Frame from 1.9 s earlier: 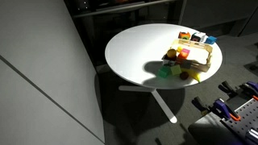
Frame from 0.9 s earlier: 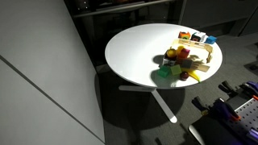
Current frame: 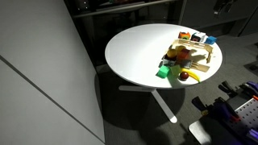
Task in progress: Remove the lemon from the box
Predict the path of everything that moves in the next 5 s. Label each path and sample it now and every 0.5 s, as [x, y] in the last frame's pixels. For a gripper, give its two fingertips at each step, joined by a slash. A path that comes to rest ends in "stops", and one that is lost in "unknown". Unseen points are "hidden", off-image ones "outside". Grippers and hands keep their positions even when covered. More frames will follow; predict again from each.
black robot gripper: [216, 16]/[226, 14] [214, 19]/[225, 17] [213, 20]/[224, 18] [209, 24]/[220, 23] [201, 31]/[211, 30] [193, 39]/[202, 38] [188, 45]/[196, 43] [184, 47]/[192, 45] [182, 47]/[189, 45] [180, 48]/[186, 46] [179, 46]/[185, 43]

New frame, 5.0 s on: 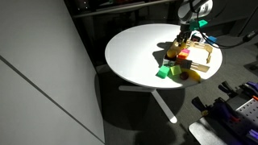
yellow lemon: [182, 45] [180, 42] [176, 42] [172, 42] [168, 42] [163, 44] stops
black robot gripper: [179, 46]/[185, 43] [177, 42]/[182, 40] [173, 42]/[178, 40] [170, 43]/[174, 41] [166, 43]/[170, 40] [163, 43]/[166, 41] [162, 44]/[165, 42] [165, 42]/[171, 39] [170, 39]/[178, 34] [175, 36]/[185, 32] [177, 32]/[187, 28]

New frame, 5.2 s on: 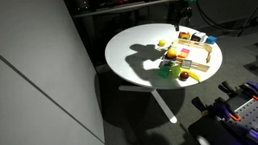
black robot gripper: [177, 31]/[187, 27] [176, 25]/[187, 21] [177, 24]/[188, 19] [179, 24]/[191, 19] [180, 24]/[191, 19] [180, 24]/[191, 19] [180, 24]/[192, 19] [181, 21]/[193, 16] [182, 17]/[195, 12] [185, 12]/[199, 7] [194, 5]/[207, 1]

